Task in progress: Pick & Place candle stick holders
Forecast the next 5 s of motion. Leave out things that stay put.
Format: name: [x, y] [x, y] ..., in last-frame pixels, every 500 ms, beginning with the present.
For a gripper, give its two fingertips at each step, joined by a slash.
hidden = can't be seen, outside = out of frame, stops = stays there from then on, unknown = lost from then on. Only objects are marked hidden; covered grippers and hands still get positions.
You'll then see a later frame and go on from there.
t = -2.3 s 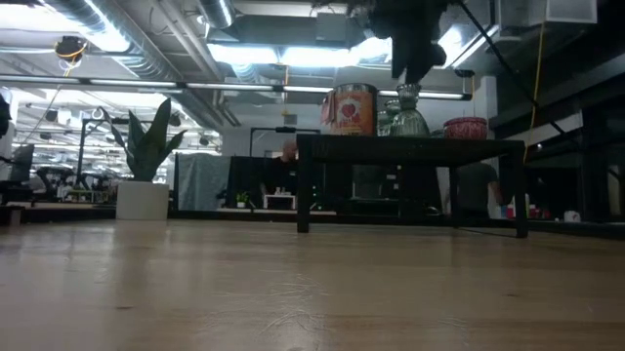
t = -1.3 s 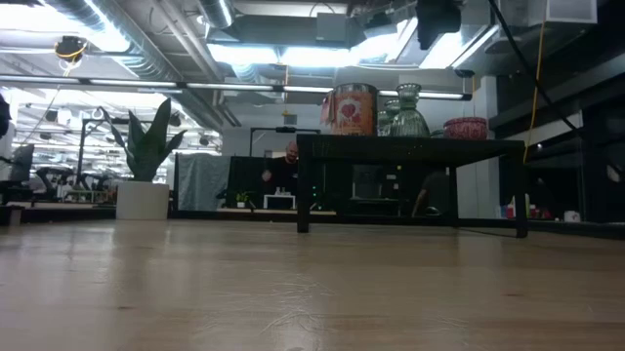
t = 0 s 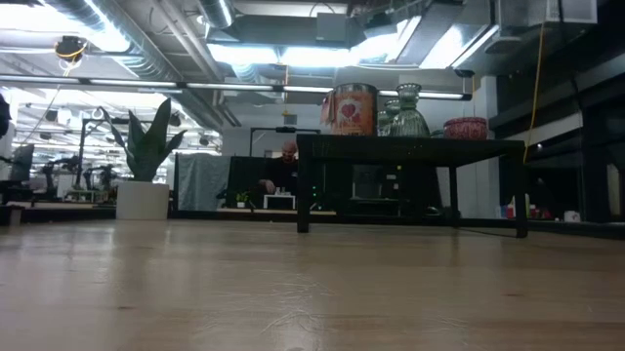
robot's left gripper: outside outside outside outside outside outside outside outside outside [293, 9]/[293, 9] [237, 26]/[237, 26]
robot's right gripper: outside [467, 4]/[466, 5] [486, 33]/[484, 34] [455, 36]/[455, 37] [459, 46]/[459, 46] [477, 25]/[477, 25] [480, 55]/[479, 56] [480, 71]/[480, 72] stops

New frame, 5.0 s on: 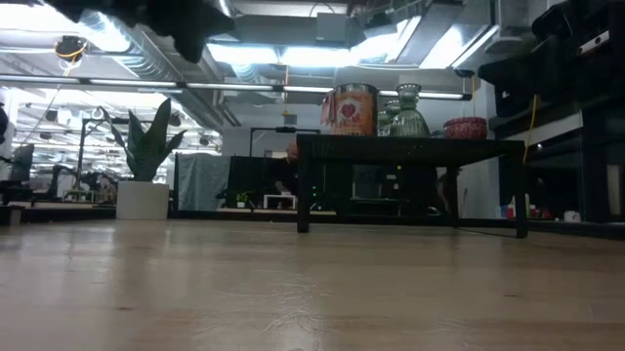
robot's left gripper: [237, 26]/[237, 26] [199, 53]/[199, 53] [174, 76]/[174, 76] [161, 81]/[161, 81] [156, 77]/[156, 77] stops
robot's right gripper: [480, 72]/[480, 72] [480, 72]/[480, 72] [480, 72]/[480, 72] [480, 72]/[480, 72] [480, 72]/[480, 72] [480, 72]/[480, 72] [480, 72]/[480, 72] [483, 62]/[483, 62] [495, 63]/[495, 63] [504, 74]/[503, 75] [504, 86]/[503, 86]

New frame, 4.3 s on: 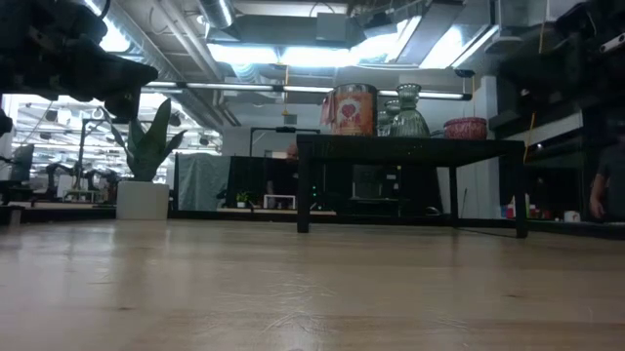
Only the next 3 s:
robot's right gripper: [501, 68]/[501, 69] [505, 88]/[505, 89] [506, 68]/[506, 68] [497, 86]/[497, 87] stops

